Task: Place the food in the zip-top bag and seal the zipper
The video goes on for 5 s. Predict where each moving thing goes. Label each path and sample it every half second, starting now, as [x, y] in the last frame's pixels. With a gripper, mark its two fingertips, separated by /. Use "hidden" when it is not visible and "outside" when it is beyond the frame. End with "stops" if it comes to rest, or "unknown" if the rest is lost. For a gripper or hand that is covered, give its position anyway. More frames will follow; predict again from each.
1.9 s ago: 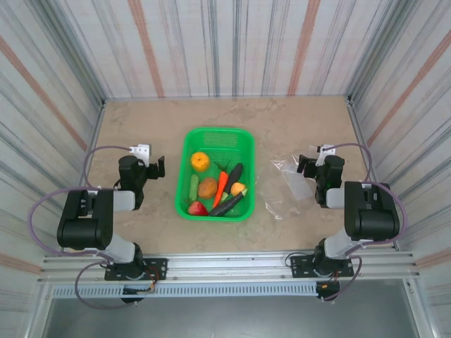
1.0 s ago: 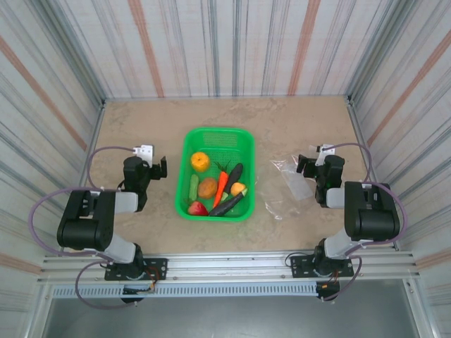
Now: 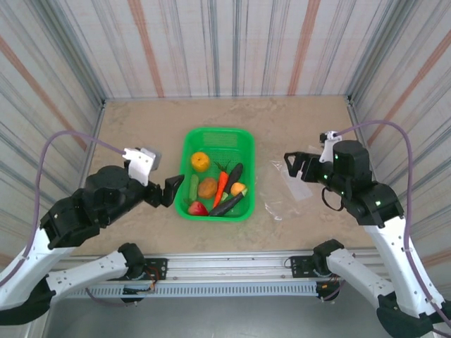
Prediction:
green plastic basket: [216, 174] [215, 166] [214, 157] [212, 143] [210, 134] stops
clear zip-top bag: [292, 183] [292, 183] [292, 183] [292, 183] [286, 185] [273, 189] [271, 190] stops
large orange: [200, 161] [199, 154] [199, 147] [199, 133] [199, 123] stops
brown potato: [207, 187] [207, 180] [206, 172] [203, 156] [201, 146] stops
green cucumber: [193, 188] [193, 179] [192, 171] [190, 155] [189, 144] stops
orange carrot: [221, 186] [220, 178] [219, 169] [216, 155] [213, 145] stops
robot's left gripper: [157, 162]/[184, 176] [211, 229]/[215, 234] [217, 212]/[223, 216] [190, 177]/[203, 176] [207, 182]/[222, 183] [229, 194]/[240, 193] [232, 200]/[243, 199] [231, 201]/[231, 201] [195, 197]/[200, 197] [225, 203]/[236, 203] [232, 196]/[234, 196]
robot's right gripper: [286, 156]/[311, 159] [274, 189]/[294, 194] [282, 192]/[306, 201] [297, 180]/[319, 193] [262, 199]/[280, 205] [263, 182]/[276, 190] [282, 182]/[296, 191] [284, 183]/[298, 190] [277, 182]/[293, 186] stops

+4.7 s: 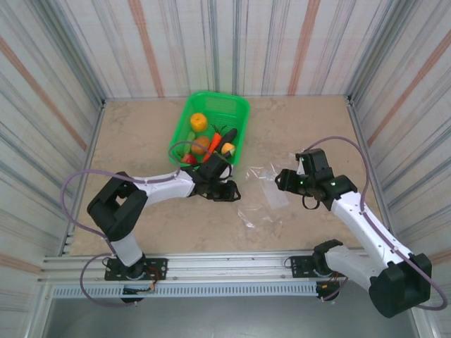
clear zip-top bag: [270, 191] [269, 193] [268, 196] [267, 197] [245, 204] [226, 209] [217, 210] [214, 207] [210, 206] stops
robot's left gripper: [231, 198]/[239, 198] [225, 197]/[233, 197] [222, 193]/[232, 194] [225, 194]/[225, 194] [196, 191]/[196, 192] [177, 189]/[178, 189] [174, 187]/[176, 187] [157, 172]/[174, 174] [194, 180]/[216, 185] [207, 185]/[224, 188] [214, 187]/[221, 188]
robot's right gripper: [276, 179]/[292, 183] [277, 180]/[293, 183] [277, 179]/[293, 183] [280, 179]/[296, 183] [276, 179]/[294, 184] [257, 188]/[269, 194] [250, 187]/[251, 188] [238, 169]/[238, 169] [224, 168]/[224, 168] stops

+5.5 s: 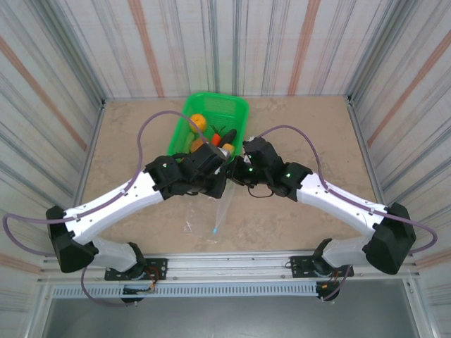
clear zip-top bag: [208, 206] [208, 206] [209, 206] [209, 206] [211, 205] [213, 205] [218, 206] [217, 205] [211, 203] [205, 201] [178, 194]
robot's left gripper: [218, 183]/[224, 185] [219, 185]/[225, 187] [220, 189]/[220, 189] [217, 187]/[218, 187] [222, 187]/[222, 187] [209, 187]/[209, 187] [208, 196]/[213, 196] [209, 199]/[216, 200] [209, 200]/[209, 200] [184, 188]/[184, 188] [154, 176]/[154, 176]
robot's right gripper: [221, 171]/[223, 172] [221, 170]/[224, 172] [221, 167]/[228, 170] [234, 173]/[247, 176] [228, 190]/[237, 190] [248, 192]/[248, 192] [244, 191]/[244, 191] [243, 188]/[243, 188] [245, 189]/[246, 189] [239, 182]/[242, 181] [219, 156]/[232, 156]

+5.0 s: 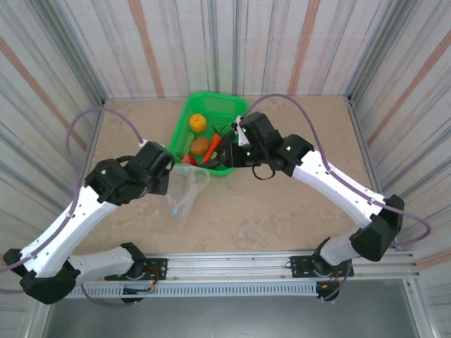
green plastic basket: [209, 133] [213, 136] [225, 143] [251, 162] [262, 164] [275, 160] [280, 158] stops
clear zip-top bag: [179, 195] [165, 181] [161, 171] [173, 177] [182, 185] [189, 183] [195, 175] [195, 172] [195, 171] [195, 167] [195, 163]
large orange: [197, 123] [199, 126] [207, 136] [227, 156] [237, 158] [251, 152] [256, 150] [258, 150] [262, 144] [260, 128] [225, 135]
brown potato: [199, 146] [204, 149] [218, 158] [245, 178] [255, 179] [266, 175] [271, 173] stops
green cucumber: [188, 144] [192, 147] [205, 160] [231, 182] [241, 184] [252, 178] [257, 175] stops
orange carrot: [212, 145] [216, 148] [229, 155] [255, 173] [265, 175] [277, 171] [281, 170] stops
robot's left gripper: [156, 177]/[157, 177] [145, 170]/[145, 170] [151, 161]/[152, 161] [169, 166]/[169, 166] [185, 169]/[186, 168] [191, 164]/[191, 164] [197, 157]/[197, 157] [196, 157]/[196, 157] [196, 158]/[196, 158] [196, 151]/[196, 151] [197, 145]/[197, 145]
robot's right gripper: [218, 158]/[231, 158] [227, 159]/[227, 159] [253, 169]/[253, 169] [294, 190]/[294, 190] [279, 163]/[283, 164] [292, 151]/[293, 151] [256, 140]/[277, 143] [249, 146]/[270, 149] [257, 149]/[273, 150] [259, 127]/[275, 128] [217, 137]/[229, 136]

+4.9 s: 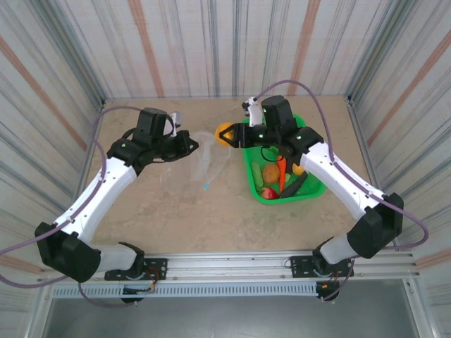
clear zip-top bag: [196, 163] [192, 161] [192, 159] [195, 157] [198, 158] [200, 158] [201, 157] [202, 156] stops
large orange: [225, 134] [219, 145] [197, 160] [177, 171] [177, 172] [178, 173] [179, 172] [182, 172] stops
brown potato: [271, 173] [271, 173] [271, 173] [271, 173] [271, 173] [271, 173] [265, 168] [248, 153] [231, 138] [218, 135] [208, 150]
robot's left gripper: [197, 146]/[197, 146] [194, 136]/[194, 135] [188, 134]/[188, 134] [191, 139]/[192, 139] [202, 142]/[202, 142] [201, 138]/[201, 138] [201, 139]/[202, 138] [200, 139]/[201, 139] [200, 134]/[200, 133] [202, 130]/[202, 130] [205, 127]/[205, 127]
robot's right gripper: [222, 135]/[234, 134] [205, 156]/[219, 155] [208, 149]/[231, 142] [225, 131]/[240, 130] [261, 165]/[280, 168] [263, 172]/[282, 175] [265, 170]/[280, 172] [266, 160]/[280, 162] [245, 129]/[257, 129] [215, 138]/[226, 135] [215, 145]/[232, 142]

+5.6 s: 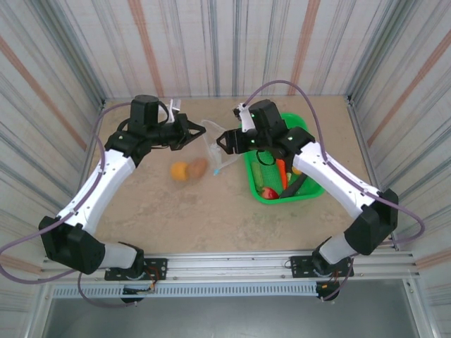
clear zip-top bag: [203, 155] [204, 156] [205, 157] [205, 158] [205, 158] [206, 158] [208, 157] [212, 156] [215, 157] [218, 160] [220, 161]
large orange: [180, 171] [178, 170] [178, 170] [178, 171] [179, 171] [179, 171] [185, 173] [193, 177] stops
brown potato: [197, 168] [197, 171] [197, 171] [197, 172] [198, 172] [198, 172] [202, 173] [210, 174] stops
green cucumber: [257, 175] [257, 175] [258, 176] [255, 171] [245, 156] [235, 142] [229, 145] [228, 160] [226, 167] stops
robot's left gripper: [204, 131]/[204, 131] [204, 132]/[204, 132] [206, 136]/[206, 136] [208, 139]/[208, 138] [208, 139]/[208, 139] [208, 137]/[208, 137] [208, 135]/[208, 135] [202, 127]/[202, 127] [203, 129]/[203, 129] [211, 140]/[212, 140] [215, 141]/[215, 141]
robot's right gripper: [219, 142]/[236, 137] [260, 147]/[275, 149] [256, 169]/[269, 172] [255, 169]/[264, 171] [260, 159]/[267, 160] [248, 129]/[254, 128] [215, 130]/[220, 127] [210, 139]/[219, 135] [210, 144]/[221, 139] [228, 126]/[241, 122] [274, 153]/[289, 154]

